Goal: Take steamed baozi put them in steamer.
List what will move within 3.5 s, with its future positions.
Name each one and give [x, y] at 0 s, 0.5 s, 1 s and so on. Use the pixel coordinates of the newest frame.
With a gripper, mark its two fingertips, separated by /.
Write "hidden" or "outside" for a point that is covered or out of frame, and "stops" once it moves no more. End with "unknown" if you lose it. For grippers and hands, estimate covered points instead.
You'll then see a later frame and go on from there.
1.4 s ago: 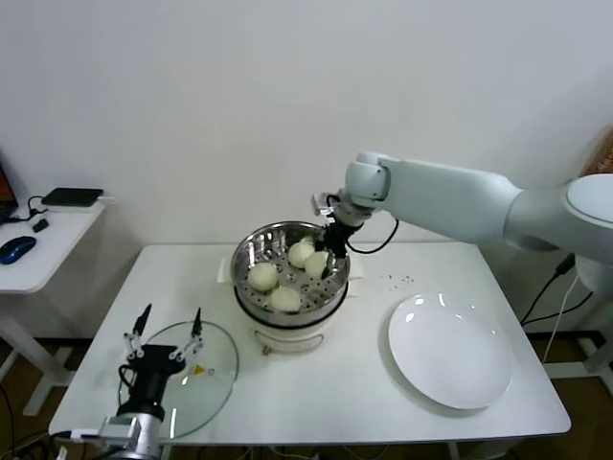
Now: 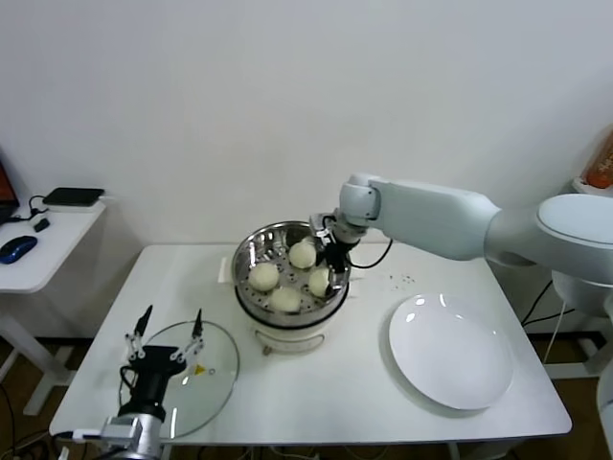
robot's left gripper: [150, 303]/[198, 306] [152, 302]/[200, 305] [154, 301]/[202, 306] [159, 299]/[208, 303] [169, 303]/[217, 307] [167, 306]/[215, 310] [162, 309]/[210, 312] [160, 311]/[208, 314]
robot's right gripper: [321, 264]/[329, 293] [318, 252]/[325, 283] [321, 241]/[328, 273] [335, 222]/[336, 256] [365, 194]/[349, 227] [405, 200]/[373, 222] [428, 261]/[392, 271] [434, 305]/[397, 310]

